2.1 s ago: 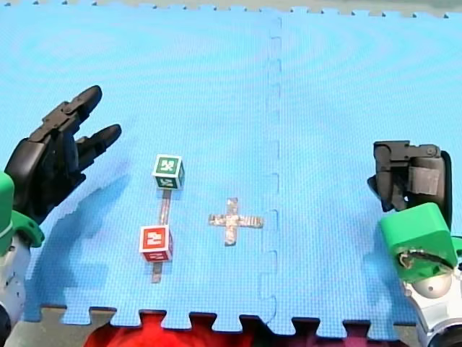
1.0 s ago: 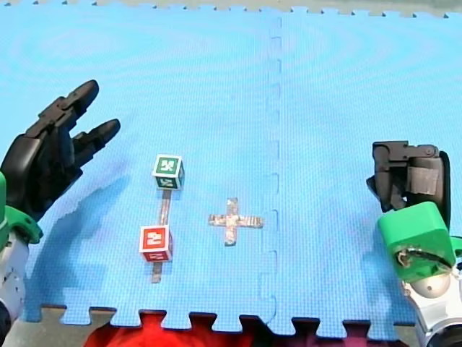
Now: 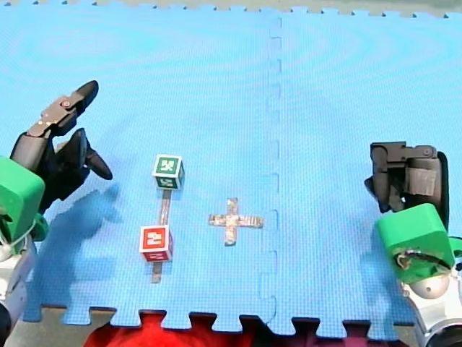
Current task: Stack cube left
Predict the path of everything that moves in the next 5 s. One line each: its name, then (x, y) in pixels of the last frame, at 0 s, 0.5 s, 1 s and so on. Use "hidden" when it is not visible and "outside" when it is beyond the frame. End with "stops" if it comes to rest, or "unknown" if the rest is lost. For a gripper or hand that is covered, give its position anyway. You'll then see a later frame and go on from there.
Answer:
robot's left hand: (97, 154) (102, 177) (93, 187) (92, 191) (101, 237) (115, 248) (135, 246) (134, 245) (115, 249) (80, 263) (77, 276)

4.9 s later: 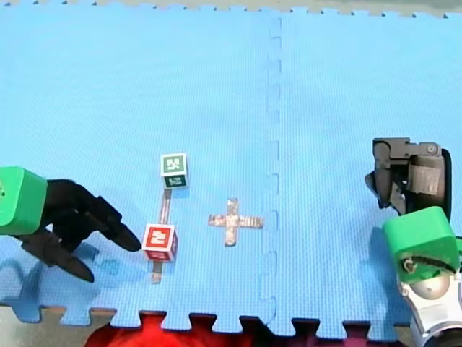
red cube: (160, 243) (160, 243) (161, 242) (162, 241) (161, 241) (163, 244) (167, 238) (168, 233) (168, 230) (168, 227) (170, 224)
robot's left hand: (73, 275) (115, 275) (133, 265) (128, 260) (112, 269) (126, 261) (135, 257) (146, 242) (144, 236) (146, 244) (134, 269)

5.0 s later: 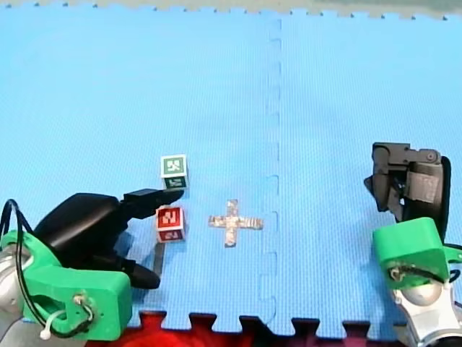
robot's left hand: (134, 269) (127, 258) (130, 243) (135, 239) (133, 244) (128, 264) (129, 269) (134, 262) (140, 251) (156, 251) (162, 255)

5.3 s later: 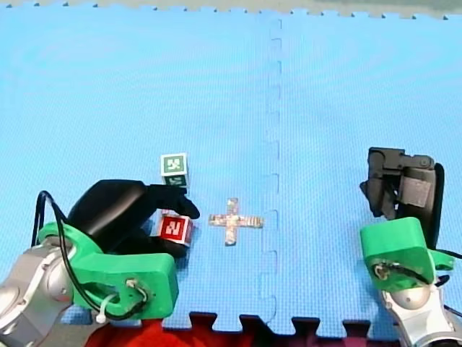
red cube: (175, 231) (176, 230) (186, 221) (203, 205) (212, 207) (220, 207) (224, 206) (228, 208) (227, 210) stops
robot's left hand: (162, 248) (161, 246) (168, 238) (186, 215) (192, 217) (202, 220) (207, 218) (210, 219) (209, 226) (209, 226) (218, 228)
robot's right hand: (354, 173) (356, 173) (354, 174) (352, 175) (345, 170) (340, 166) (343, 166) (340, 167) stops

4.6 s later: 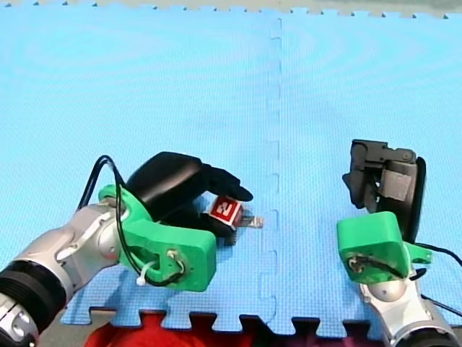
robot's left hand: (209, 225) (220, 228) (215, 237) (202, 233) (178, 190) (139, 160) (121, 165) (119, 183) (122, 185) (146, 179) (161, 170)
robot's right hand: (337, 165) (336, 165) (336, 165) (339, 167) (338, 168) (343, 169) (342, 171) (343, 175) (351, 176) stops

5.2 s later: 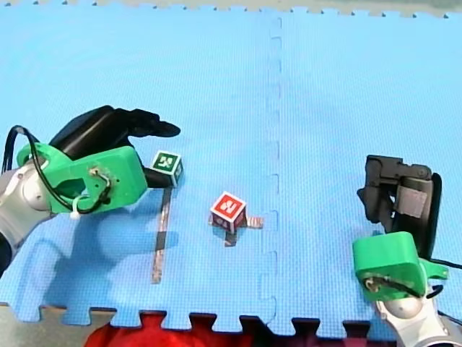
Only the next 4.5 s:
green cube: (167, 168) (168, 168) (168, 168) (168, 168) (168, 168) (168, 168) (168, 168) (168, 168) (167, 170) (159, 176)
robot's left hand: (159, 177) (156, 179) (161, 166) (160, 168) (150, 180) (147, 182) (156, 186) (151, 198) (146, 199) (139, 195)
robot's right hand: (352, 180) (353, 181) (355, 182) (358, 182) (357, 183) (356, 184) (356, 183) (358, 186) (362, 192) (361, 195)

